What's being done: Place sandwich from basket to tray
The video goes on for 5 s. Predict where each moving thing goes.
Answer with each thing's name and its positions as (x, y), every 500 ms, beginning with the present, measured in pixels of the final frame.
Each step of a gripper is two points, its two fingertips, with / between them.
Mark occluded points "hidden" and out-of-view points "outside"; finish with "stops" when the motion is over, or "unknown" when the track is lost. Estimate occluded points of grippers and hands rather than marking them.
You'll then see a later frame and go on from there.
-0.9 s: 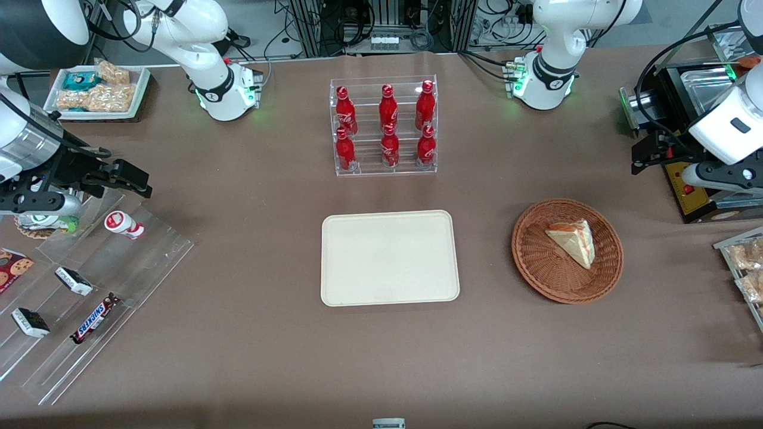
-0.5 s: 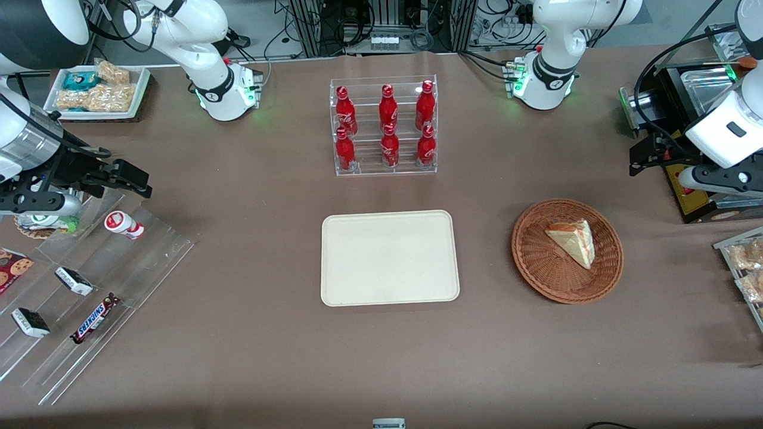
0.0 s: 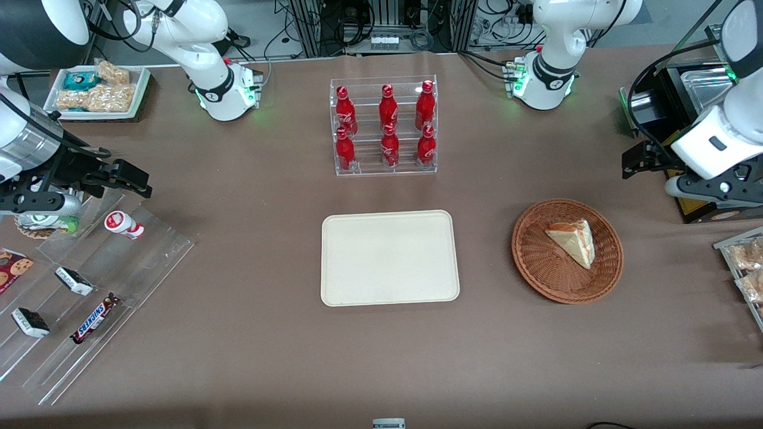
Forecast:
triangular sandwich: (573, 241) (573, 241) (573, 241) (573, 241) (574, 241) (576, 242) (564, 250) (488, 260) (422, 262) (401, 260) (386, 259)
gripper: (627, 174)/(676, 181) (600, 203)/(643, 207) (579, 220)/(615, 215) (574, 232)/(595, 210) (567, 241)/(585, 219) (576, 233)/(582, 226) (566, 238)/(570, 234) (485, 248)/(490, 246) (418, 246)/(423, 245) (392, 246)/(397, 246) (382, 244)/(393, 243)

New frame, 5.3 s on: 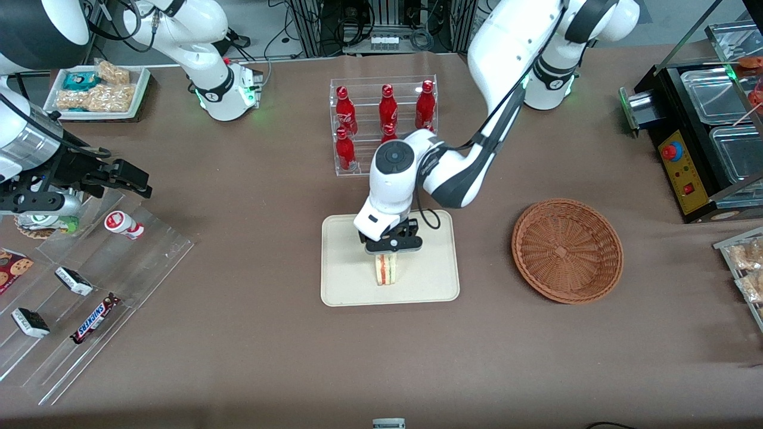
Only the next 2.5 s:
gripper: (374, 246)/(399, 244) (414, 227)/(452, 217) (488, 240)/(528, 229) (566, 210)/(608, 205) (625, 168)/(673, 173) (640, 165)/(691, 172)

